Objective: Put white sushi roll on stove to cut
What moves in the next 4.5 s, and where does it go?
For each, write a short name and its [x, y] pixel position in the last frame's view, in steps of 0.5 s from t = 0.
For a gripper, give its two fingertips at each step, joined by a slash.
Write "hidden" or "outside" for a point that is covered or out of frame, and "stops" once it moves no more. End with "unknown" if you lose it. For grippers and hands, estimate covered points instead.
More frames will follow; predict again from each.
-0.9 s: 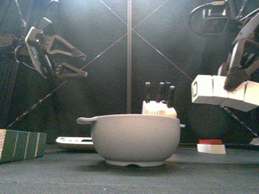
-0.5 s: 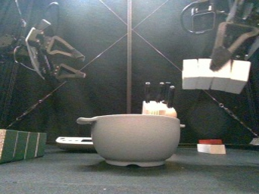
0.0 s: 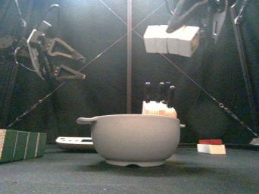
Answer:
white sushi roll: [172, 40] [134, 43] [127, 62] [120, 81] [112, 97] [109, 108] hidden hidden hidden hidden
left gripper: [85, 60]/[85, 77] [84, 61]/[84, 78] [80, 62]/[80, 79] [76, 63]/[75, 80] [73, 64]/[72, 81] [72, 63]/[72, 80] [69, 61]/[69, 78] [68, 59]/[68, 77] stops
right gripper: [168, 32]/[178, 37] [130, 34]/[142, 41] [121, 56]/[135, 62] [113, 78]/[128, 82] [104, 97]/[120, 98] [101, 108]/[117, 110] [100, 119]/[116, 121] [100, 122]/[115, 124] [99, 126]/[115, 128] [96, 128]/[112, 131]

